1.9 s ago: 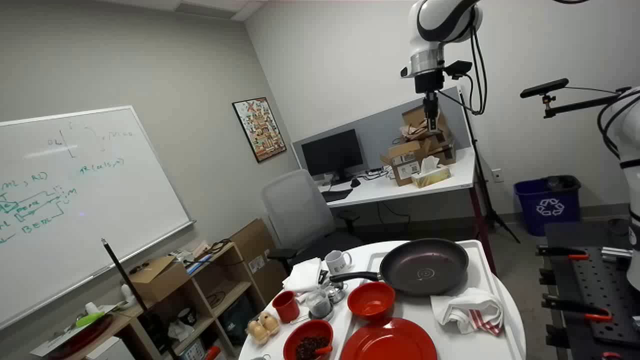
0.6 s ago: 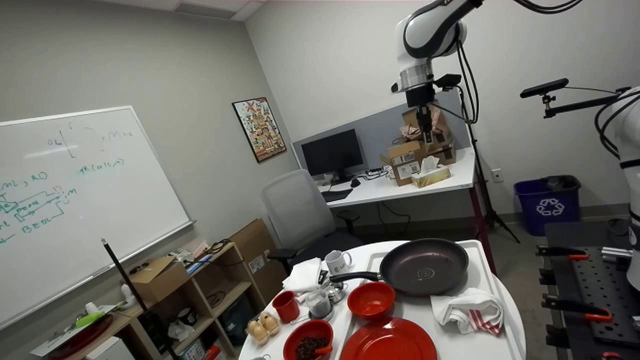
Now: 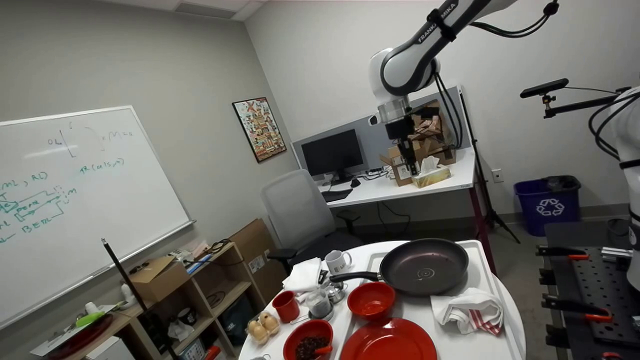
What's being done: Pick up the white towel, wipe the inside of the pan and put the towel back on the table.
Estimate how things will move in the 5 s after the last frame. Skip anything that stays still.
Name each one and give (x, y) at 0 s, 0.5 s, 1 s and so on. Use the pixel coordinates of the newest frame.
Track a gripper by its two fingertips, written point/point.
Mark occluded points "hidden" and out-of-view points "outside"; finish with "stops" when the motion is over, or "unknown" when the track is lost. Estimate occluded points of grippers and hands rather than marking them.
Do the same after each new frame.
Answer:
gripper: (411, 169)/(415, 176) (410, 199)/(416, 208) (421, 223)/(430, 234) (430, 234)/(440, 246) (430, 235)/(441, 247) (439, 250)/(453, 261) (453, 272)/(473, 284) (468, 284)/(494, 296) (463, 291)/(490, 302) (462, 301)/(488, 309) (467, 308)/(483, 313)

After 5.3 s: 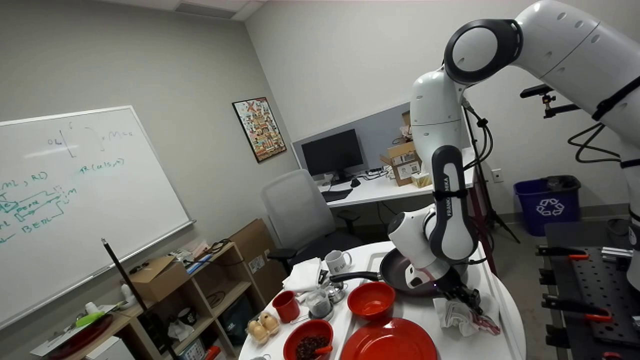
white towel with red stripes: (468, 314) (472, 320) (455, 301) (425, 269) (415, 252) (414, 247) (419, 257) (424, 264) stops
gripper: (471, 311)/(479, 314) (471, 316)/(477, 318) (458, 300)/(465, 302) (428, 270)/(433, 273) (413, 244)/(415, 247) (419, 249)/(419, 252) (424, 258)/(424, 261) (429, 265)/(429, 268) stops

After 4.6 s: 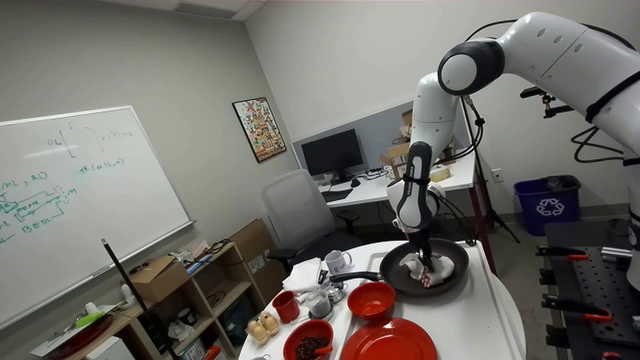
white towel with red stripes: (427, 268) (427, 268) (430, 264) (427, 262) (421, 268) (422, 282) (439, 283) (454, 270) (448, 265) (442, 263) (438, 259)
black frying pan: (419, 267) (419, 267) (419, 267) (419, 267) (419, 267) (422, 270) (428, 274) (432, 271) stops
gripper: (432, 267)/(432, 272) (432, 268)/(432, 271) (434, 265)/(434, 267) (436, 255)/(435, 257) (426, 270)/(426, 273) (424, 294)/(425, 296) (446, 291)/(448, 293) (465, 270)/(466, 273) (451, 265)/(451, 268) (447, 265)/(447, 268) (446, 258)/(446, 261)

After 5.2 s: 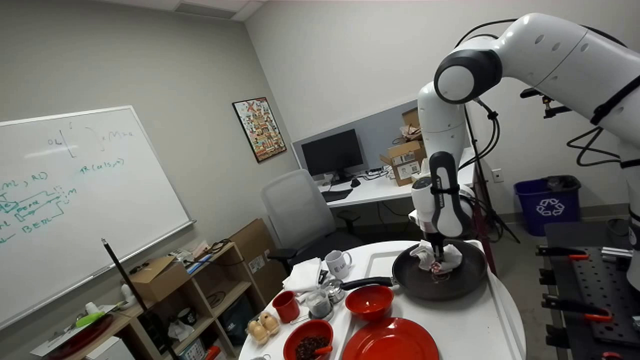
white towel with red stripes: (436, 257) (414, 264) (408, 278) (424, 285) (430, 279) (437, 290) (456, 308) (472, 324) (476, 334) stops
gripper: (440, 260)/(441, 263) (416, 269)/(417, 271) (410, 285)/(412, 288) (428, 295)/(431, 298) (435, 283)/(437, 285) (439, 289)/(443, 292) (460, 306)/(465, 309) (476, 318)/(482, 321) (478, 328)/(489, 335) (465, 320)/(492, 337) (457, 306)/(484, 325)

